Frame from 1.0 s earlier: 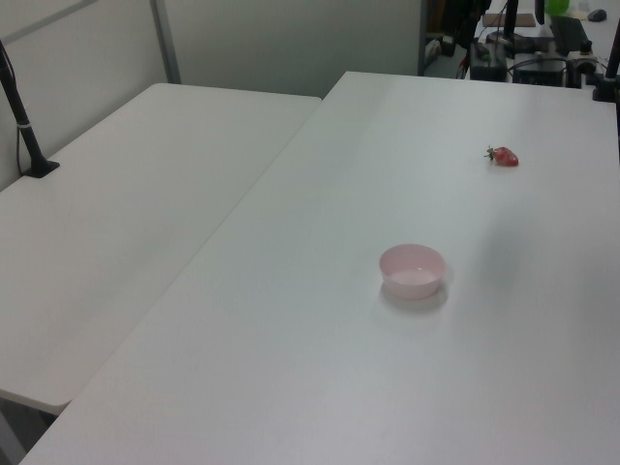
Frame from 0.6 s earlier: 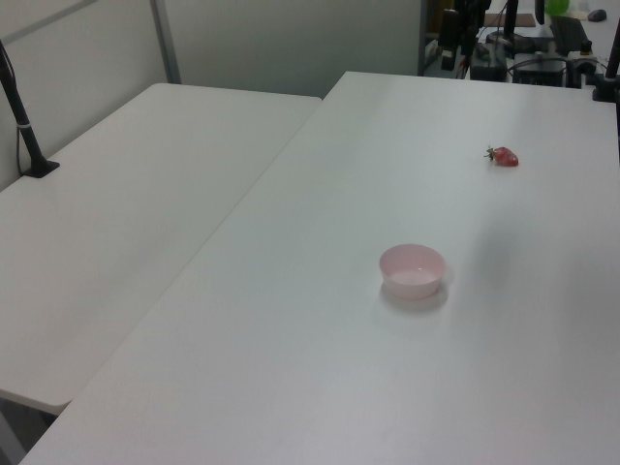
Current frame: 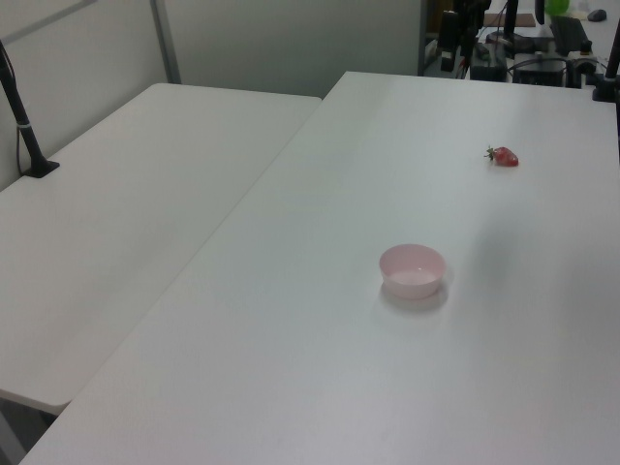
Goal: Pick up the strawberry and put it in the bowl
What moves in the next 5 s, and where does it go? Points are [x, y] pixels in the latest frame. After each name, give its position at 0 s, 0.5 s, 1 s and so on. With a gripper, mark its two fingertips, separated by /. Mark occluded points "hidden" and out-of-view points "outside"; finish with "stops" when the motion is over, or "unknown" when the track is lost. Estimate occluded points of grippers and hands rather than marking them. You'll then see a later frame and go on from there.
red strawberry: [504, 157] [504, 157] [504, 157] [504, 157] [503, 157] [495, 155] [458, 147] [429, 209] [409, 239] [421, 268] [422, 271]
gripper: [464, 57]/[446, 71] [477, 51]/[465, 68] [506, 71]/[500, 88] [513, 106]/[502, 123] [516, 145]/[500, 161] [500, 156]/[492, 162] [458, 143]/[451, 150] [432, 209]/[424, 218] [411, 239]/[400, 250] [415, 216]/[392, 239] [440, 116]/[413, 137]

